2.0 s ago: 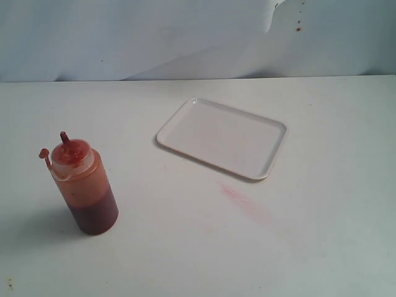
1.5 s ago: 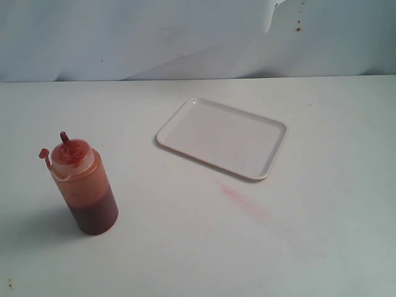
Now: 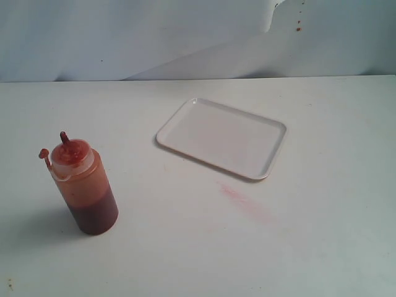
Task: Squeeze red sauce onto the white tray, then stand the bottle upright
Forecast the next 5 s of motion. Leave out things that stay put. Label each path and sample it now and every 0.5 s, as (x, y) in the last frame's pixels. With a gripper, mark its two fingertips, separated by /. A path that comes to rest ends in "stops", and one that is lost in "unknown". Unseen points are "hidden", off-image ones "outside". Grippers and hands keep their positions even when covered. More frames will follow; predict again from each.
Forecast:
robot's left gripper: outside outside outside outside outside (44, 218)/(44, 218) (75, 231)/(75, 231) (93, 251)/(93, 251) (97, 256)/(97, 256) (86, 239)/(92, 245) (66, 219)/(110, 245)

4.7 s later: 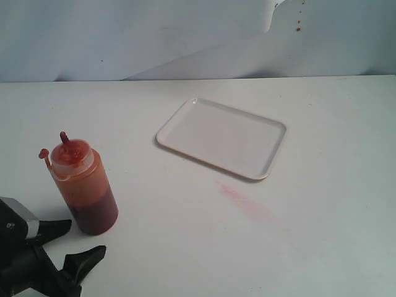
red sauce squeeze bottle: (84, 187) (84, 187) (84, 187) (84, 187) (86, 184) (89, 182) (90, 179) (91, 174) stops
robot's left gripper: (74, 225)/(104, 249) (66, 219)/(110, 245) (74, 199)/(116, 225) (74, 199)/(116, 225) (82, 194)/(123, 219) (86, 189)/(125, 214) (84, 192)/(124, 215) (85, 182)/(124, 206) (92, 188)/(119, 204) stops

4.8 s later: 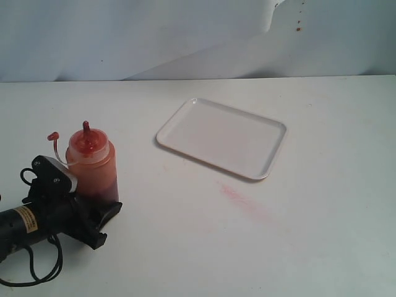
red sauce squeeze bottle: (93, 174) (93, 173) (93, 172) (92, 171) (92, 171) (95, 167) (103, 153) (127, 127) (167, 101) (178, 99) (181, 97)
robot's left gripper: (93, 186)/(119, 206) (93, 184)/(119, 205) (93, 183)/(119, 203) (93, 181)/(119, 202) (93, 181)/(119, 202) (96, 176)/(122, 197) (106, 166)/(131, 190) (127, 114)/(148, 141) (152, 102)/(166, 131) (153, 99)/(163, 131) (159, 85)/(167, 118)
robot's right gripper: outside outside outside outside outside outside outside outside (291, 90)/(291, 90) (244, 80)/(244, 79) (185, 61)/(205, 13)

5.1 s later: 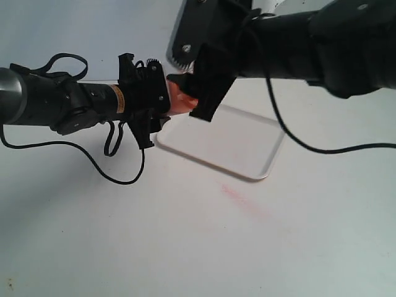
red sauce squeeze bottle: (182, 97) (183, 98) (185, 100) (187, 99) (186, 94) (180, 80) (179, 72) (184, 71) (190, 71) (194, 71) (194, 71)
robot's left gripper: (159, 84)/(167, 118) (158, 86)/(165, 120) (162, 84)/(166, 119) (156, 83)/(160, 117) (152, 82)/(156, 116) (156, 78)/(153, 112) (157, 49)/(152, 84) (161, 37)/(150, 69) (174, 39)/(157, 68) (177, 37)/(160, 66) (177, 37)/(160, 66)
robot's right gripper: (172, 76)/(187, 26) (167, 89)/(182, 43) (182, 83)/(199, 49) (189, 83)/(206, 50) (171, 49)/(197, 12) (174, 101)/(194, 65) (176, 120)/(193, 71) (158, 103)/(188, 63) (173, 103)/(202, 68) (183, 96)/(216, 64) (177, 100)/(216, 62)

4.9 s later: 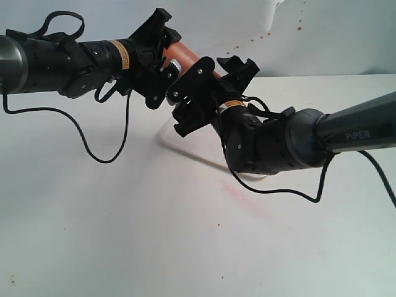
red sauce squeeze bottle: (194, 71) (194, 71) (185, 72) (182, 73) (185, 73) (189, 73) (193, 74) stops
robot's left gripper: (177, 37)/(160, 66) (177, 37)/(160, 66) (175, 36)/(158, 66) (166, 41)/(149, 69) (165, 41)/(148, 70) (177, 37)/(160, 65) (177, 36)/(160, 65) (178, 37)/(159, 64) (181, 33)/(162, 61) stops
robot's right gripper: (180, 97)/(217, 63) (175, 105)/(214, 66) (169, 97)/(211, 63) (161, 102)/(201, 68) (164, 103)/(203, 68) (178, 102)/(219, 68) (199, 113)/(239, 82) (184, 94)/(223, 67) (178, 94)/(216, 68) (174, 90)/(199, 68) (173, 89)/(198, 67)

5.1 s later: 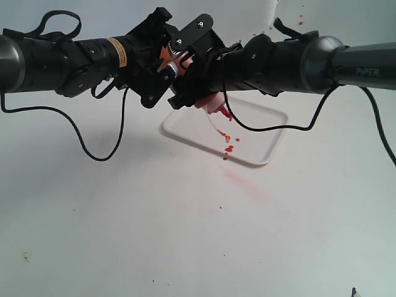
red sauce squeeze bottle: (192, 75) (193, 75) (195, 74) (196, 74) (196, 74) (195, 74) (196, 76) (195, 80) (184, 86) (172, 83) (129, 103)
robot's left gripper: (178, 34)/(160, 61) (183, 40)/(165, 67) (180, 36)/(163, 63) (180, 36)/(163, 63) (180, 36)/(163, 63) (179, 37)/(162, 64) (179, 37)/(161, 65) (171, 46)/(153, 73) (154, 56)/(148, 89) (142, 71)/(154, 103) (129, 69)/(159, 94)
robot's right gripper: (173, 88)/(198, 67) (172, 90)/(209, 60) (176, 88)/(212, 60) (179, 88)/(206, 65) (179, 88)/(206, 65) (176, 90)/(210, 63) (165, 87)/(203, 55) (228, 88)/(265, 50) (293, 56)/(293, 56) (307, 126)/(307, 126) (305, 118)/(305, 118)

